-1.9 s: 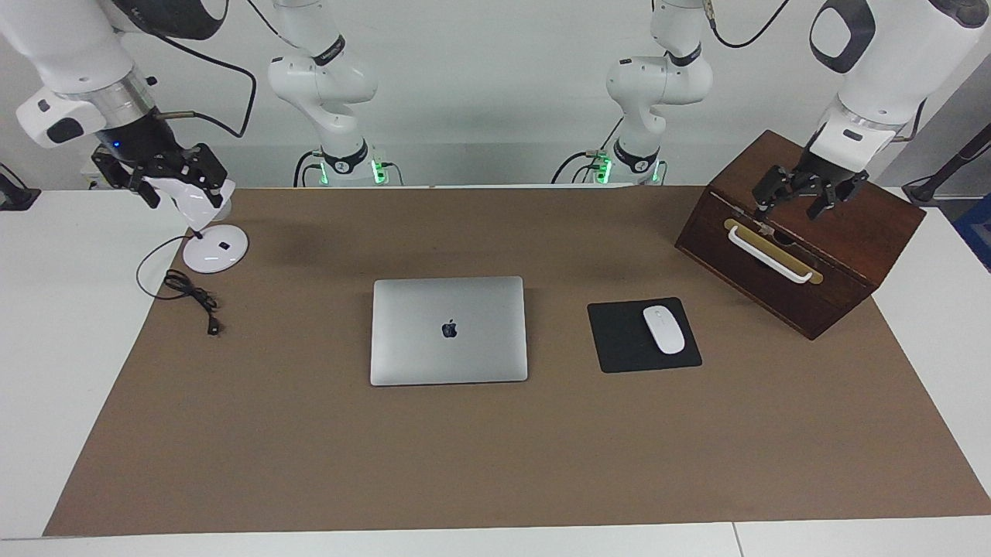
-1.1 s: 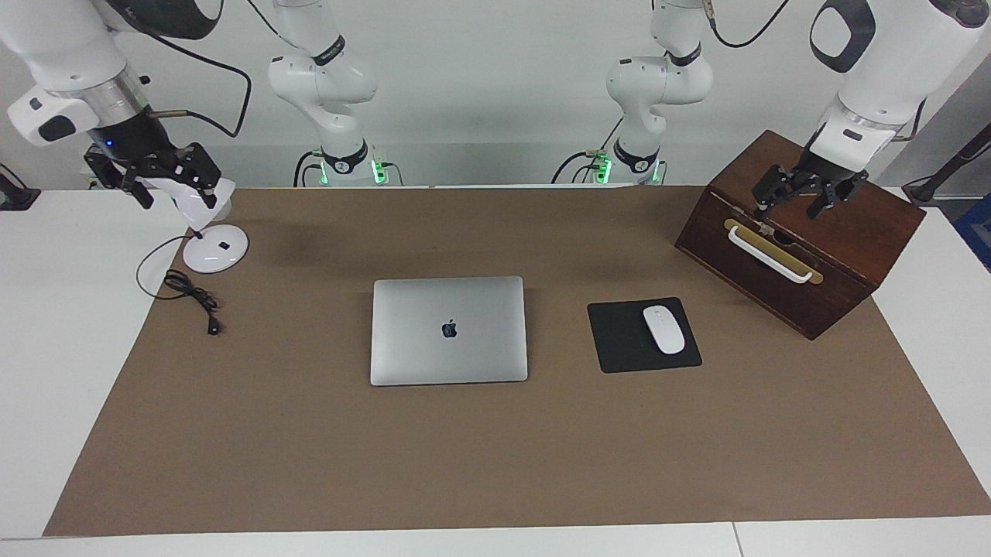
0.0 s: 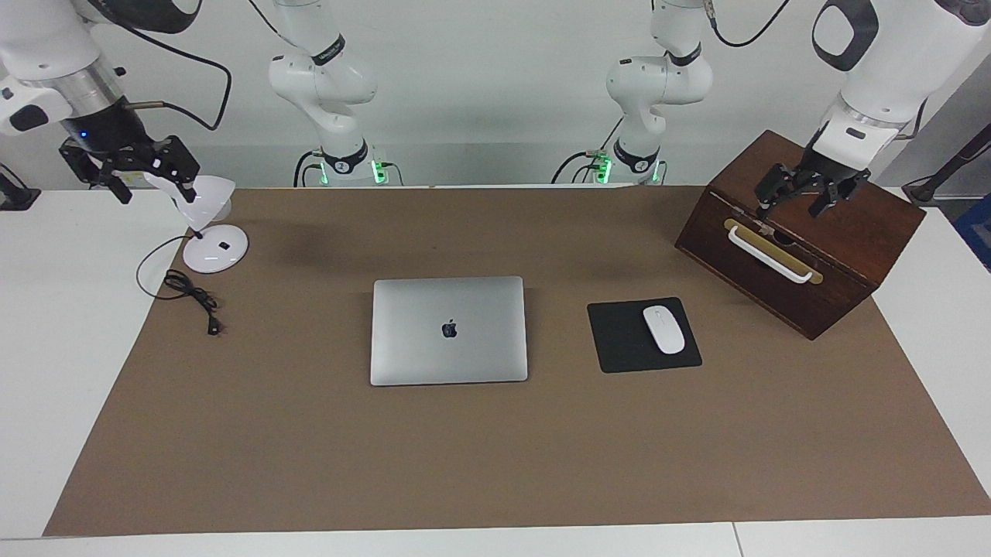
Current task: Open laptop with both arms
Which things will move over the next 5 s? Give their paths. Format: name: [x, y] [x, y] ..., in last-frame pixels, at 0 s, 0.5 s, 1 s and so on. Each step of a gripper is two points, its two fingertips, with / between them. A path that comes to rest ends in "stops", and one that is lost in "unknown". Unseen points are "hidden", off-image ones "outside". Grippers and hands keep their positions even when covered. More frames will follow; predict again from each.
robot's left gripper: [764, 215]/[812, 213] [769, 218]/[799, 216] [781, 219]/[782, 219] [791, 232]/[791, 232] [750, 269]/[751, 269] [694, 273]/[694, 273] [633, 279]/[633, 280] [576, 280]/[576, 280] [535, 277]/[536, 277] [516, 271]/[516, 271] [509, 286]/[509, 286]
robot's right gripper: [129, 199]/[189, 198] [126, 201]/[186, 200] [126, 201]/[187, 200] [121, 202]/[182, 201] [162, 226]/[216, 222] [231, 246]/[271, 234] [333, 256]/[359, 247] [407, 234]/[418, 234] [431, 231]/[438, 242] [437, 229]/[444, 245] [422, 245]/[430, 260]

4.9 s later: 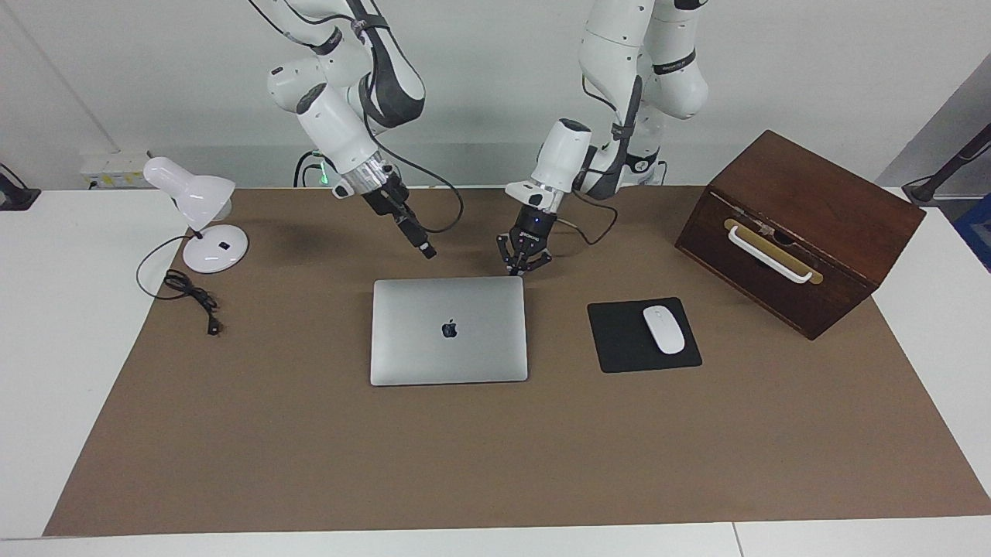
robot's right gripper: [424, 241]/[432, 257] [419, 256]/[428, 272] [416, 264]/[425, 280] [413, 276]/[421, 293] [412, 279]/[420, 296] [413, 278]/[421, 296] [420, 277]/[431, 294] [417, 281]/[427, 298] [414, 286]/[425, 302] stops

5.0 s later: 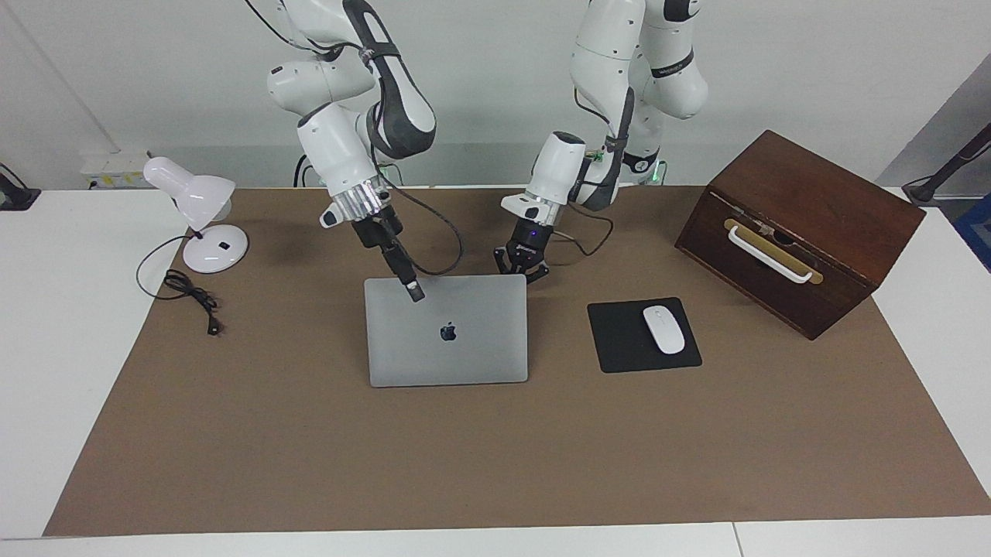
robot's left gripper: [507, 297]/[507, 297] [507, 297]/[507, 297] [507, 297]/[507, 297] [507, 297]/[507, 297] [507, 297]/[507, 297] [507, 297]/[507, 297] [507, 297]/[507, 297] [507, 297]/[507, 297] [516, 304]/[517, 305] [522, 300]/[523, 300] [533, 291]/[533, 292]
robot's right gripper: [411, 288]/[419, 299] [406, 291]/[409, 297] [395, 299]/[395, 305] [396, 307]/[392, 313] [385, 314]/[378, 319] [376, 320]/[366, 326] [373, 328]/[361, 331] [360, 351]/[351, 354] [296, 382]/[295, 380] [199, 409]/[221, 398] [124, 420]/[181, 397]

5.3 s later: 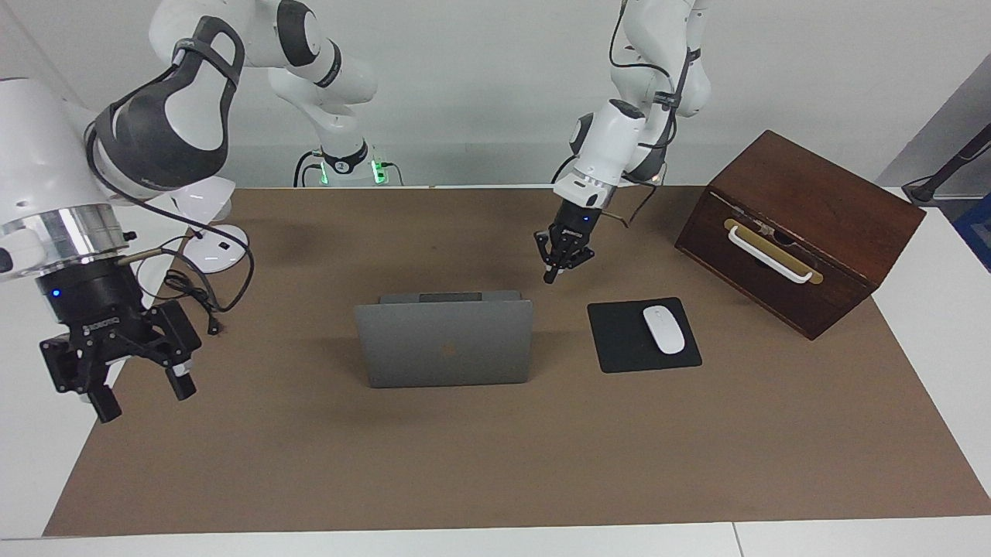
robot's left gripper: [548, 282]/[549, 282] [583, 262]/[603, 266] [638, 226]/[681, 231] [717, 203]/[764, 208] [766, 190]/[813, 194] [782, 185]/[831, 188] [785, 210]/[835, 213] [779, 221]/[826, 220] stops
robot's right gripper: [116, 417]/[186, 396] [133, 372]/[204, 352] [173, 292]/[234, 284] [212, 223]/[268, 223] [228, 193]/[280, 193] [222, 193]/[275, 195] [216, 190]/[270, 192] [219, 188]/[274, 190] [235, 191]/[291, 191] stops

